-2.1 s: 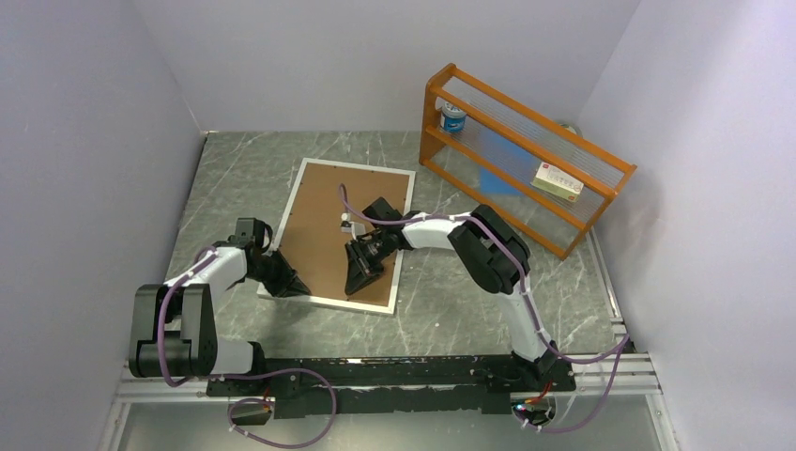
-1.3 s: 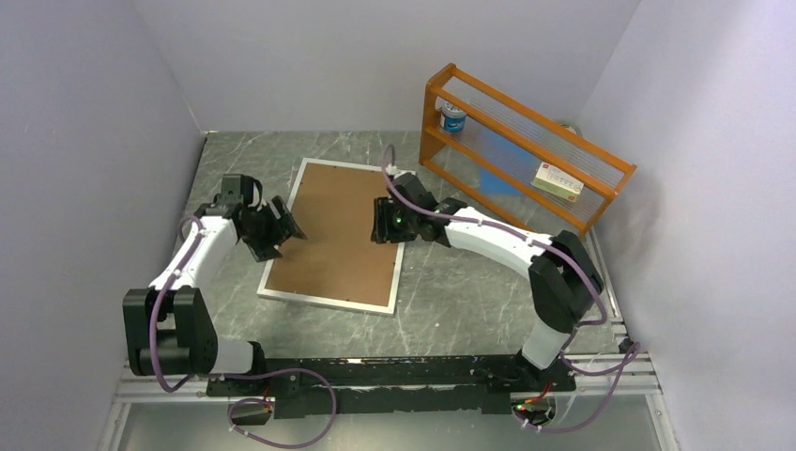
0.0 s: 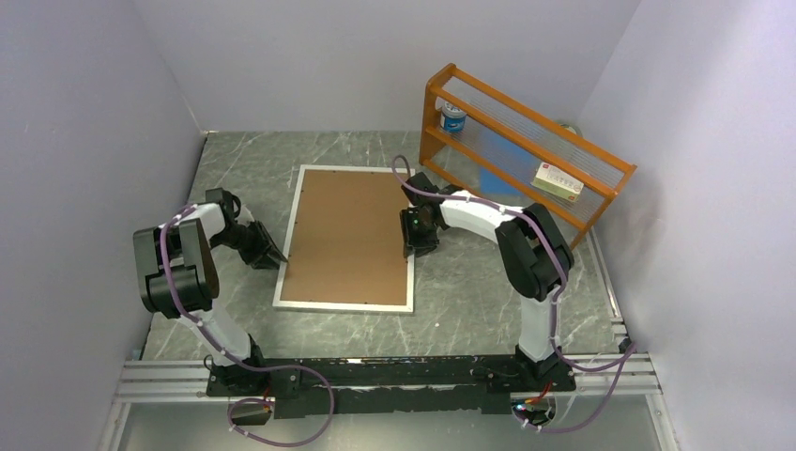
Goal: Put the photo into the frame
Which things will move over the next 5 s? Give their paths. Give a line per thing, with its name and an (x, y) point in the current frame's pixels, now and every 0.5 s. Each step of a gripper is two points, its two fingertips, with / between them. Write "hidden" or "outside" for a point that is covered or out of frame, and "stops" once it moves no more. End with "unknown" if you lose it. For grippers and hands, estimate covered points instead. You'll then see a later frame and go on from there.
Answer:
white picture frame with photo: (351, 235) (352, 237) (352, 237) (352, 237) (352, 237) (364, 237) (364, 237) (364, 237) (369, 239) (376, 243) (377, 243)
robot's left gripper: (280, 266)/(286, 260) (281, 271)/(287, 265) (281, 271)/(287, 265) (281, 271)/(287, 265) (282, 271)/(288, 265) (301, 281)/(306, 274) (262, 270)/(276, 256) (237, 284)/(257, 261) (243, 285)/(262, 260) (288, 281)/(300, 256) (288, 283)/(300, 258)
robot's right gripper: (405, 255)/(416, 255) (413, 260)/(426, 260) (410, 260)/(423, 260) (409, 262)/(421, 261) (408, 261)/(422, 259) (392, 223)/(409, 223) (324, 257)/(345, 252) (302, 287)/(324, 279) (315, 298)/(319, 296) (333, 310)/(336, 309) (330, 313)/(343, 309)

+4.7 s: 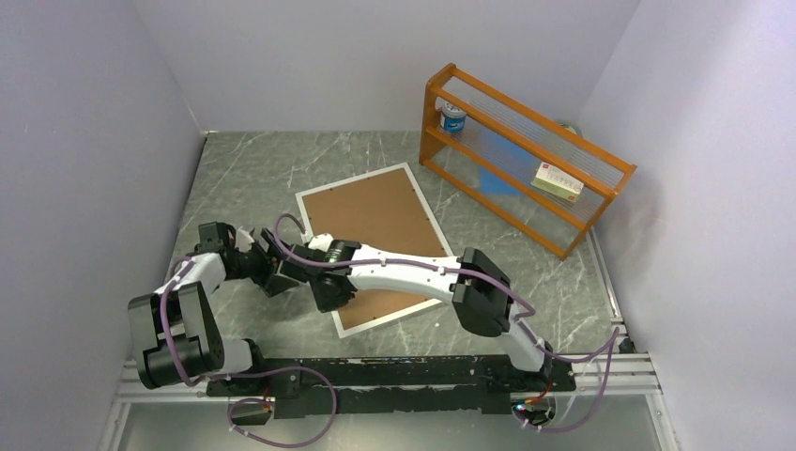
white picture frame with photo: (377, 243) (377, 243) (377, 243) (377, 243) (377, 240) (377, 235) (377, 230) (355, 224) (307, 213) (288, 205) (298, 204)
robot's left gripper: (297, 282)/(307, 257) (287, 286)/(299, 261) (289, 287)/(300, 263) (299, 289)/(308, 263) (311, 282)/(318, 256) (324, 268)/(327, 251) (328, 243)/(329, 240) (307, 221)/(309, 218) (265, 186)/(268, 185) (260, 171)/(265, 171) (297, 172)/(302, 173)
robot's right gripper: (332, 307)/(334, 307) (332, 315)/(345, 311) (334, 315)/(341, 313) (335, 313)/(339, 312) (336, 310)/(340, 308) (334, 305)/(339, 304) (327, 292)/(347, 288) (383, 209)/(409, 215) (398, 205)/(421, 212) (396, 210)/(419, 216) (386, 189)/(416, 202)

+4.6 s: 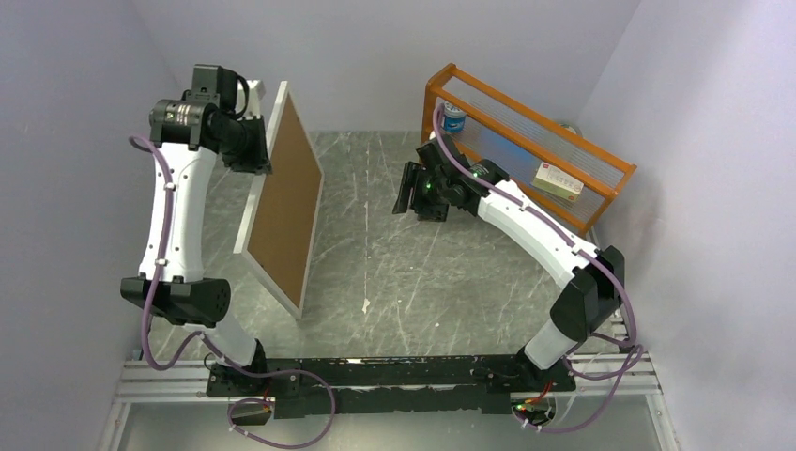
white picture frame with photo: (286, 203) (302, 205) (318, 206) (335, 213) (351, 229) (352, 242) (352, 256) (355, 261) (356, 263) (358, 262) (363, 258)
robot's left gripper: (266, 170)/(270, 169) (307, 175)/(311, 176) (327, 182)/(332, 184) (346, 192)/(359, 195) (357, 190)/(386, 198) (291, 217)/(318, 206) (274, 263)/(300, 243) (279, 290)/(307, 269) (277, 329)/(304, 303) (291, 334)/(314, 307) (291, 321)/(311, 292)
robot's right gripper: (396, 210)/(418, 216) (377, 170)/(406, 185) (360, 141)/(380, 163) (351, 135)/(369, 156) (386, 178)/(398, 190) (392, 201)/(413, 215) (396, 224)/(418, 238) (419, 237)/(449, 246) (419, 231)/(449, 239) (406, 193)/(436, 201) (403, 188)/(431, 190)

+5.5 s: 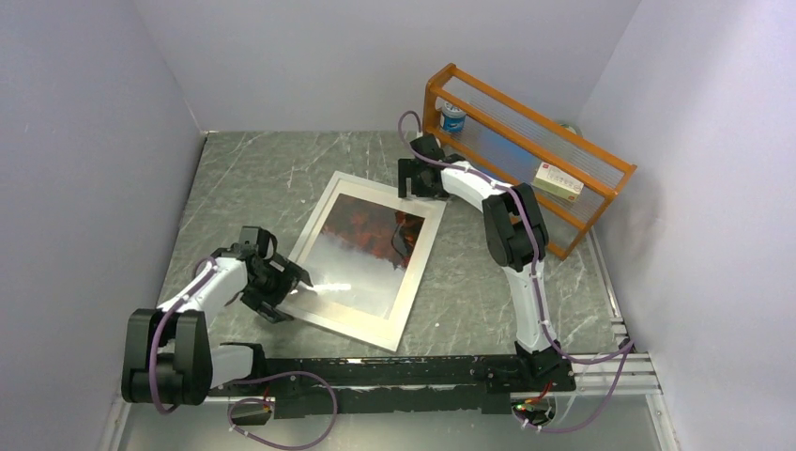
white picture frame with photo: (366, 257) (361, 254) (345, 219) (336, 226) (340, 229) (342, 230) stops
robot's left gripper: (291, 316)/(310, 287) (279, 289)/(298, 262) (272, 196)/(287, 176) (272, 191)/(291, 172) (244, 210)/(270, 188) (271, 283)/(293, 256) (283, 286)/(301, 259) (281, 254)/(298, 229) (277, 231)/(294, 209) (282, 216)/(298, 196) (253, 199)/(279, 182)
robot's right gripper: (402, 197)/(431, 197) (416, 215)/(445, 217) (400, 248)/(429, 244) (383, 258)/(415, 251) (375, 184)/(405, 181) (377, 187)/(406, 181) (378, 197)/(404, 188) (399, 219)/(424, 214) (396, 251)/(421, 248) (394, 255)/(419, 253) (433, 211)/(470, 214)

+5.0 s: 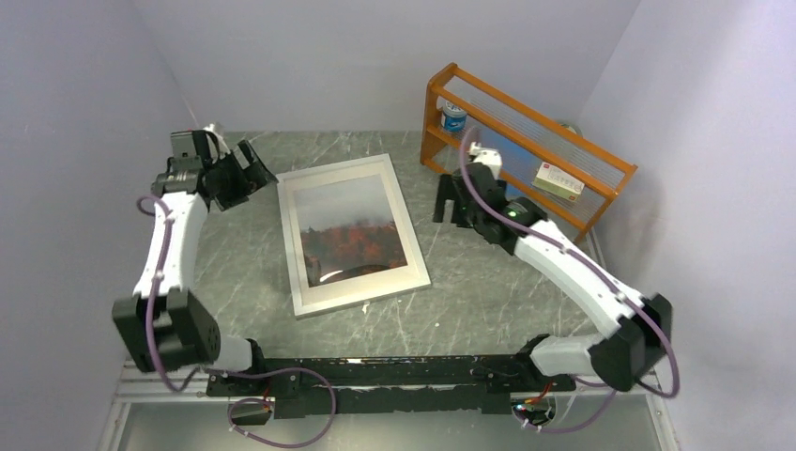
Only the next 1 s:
robot's left gripper: (249, 197)/(276, 180) (216, 226)/(252, 209) (174, 252)/(218, 231)
robot's right gripper: (439, 209)/(477, 213) (489, 204)/(529, 215) (526, 190)/(571, 207)

